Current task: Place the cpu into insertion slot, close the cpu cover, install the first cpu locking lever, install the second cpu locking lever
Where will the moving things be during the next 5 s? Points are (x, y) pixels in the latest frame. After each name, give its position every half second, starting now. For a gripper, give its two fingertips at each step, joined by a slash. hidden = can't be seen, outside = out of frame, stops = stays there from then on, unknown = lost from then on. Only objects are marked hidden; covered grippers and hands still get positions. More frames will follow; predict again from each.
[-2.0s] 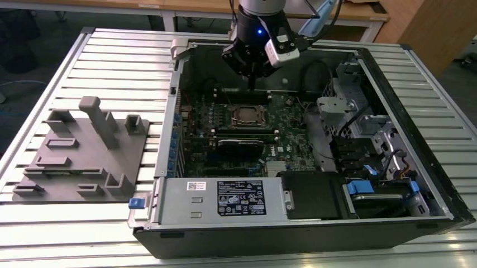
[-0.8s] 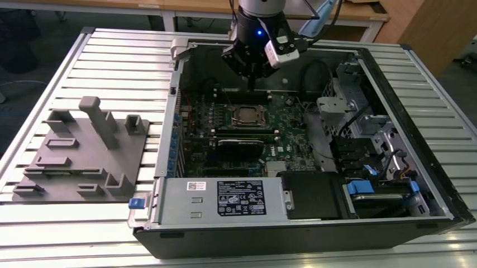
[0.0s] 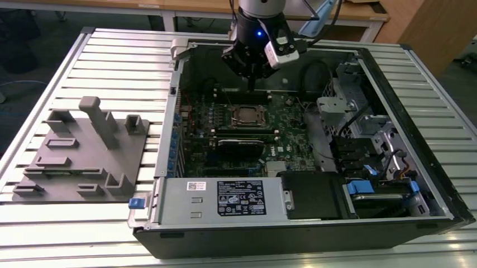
gripper: (250, 94)/(250, 94) (250, 94)/(250, 94) (249, 95)/(249, 95) (245, 96)/(245, 96) (241, 96)/(241, 96) (240, 97)/(240, 97) stops

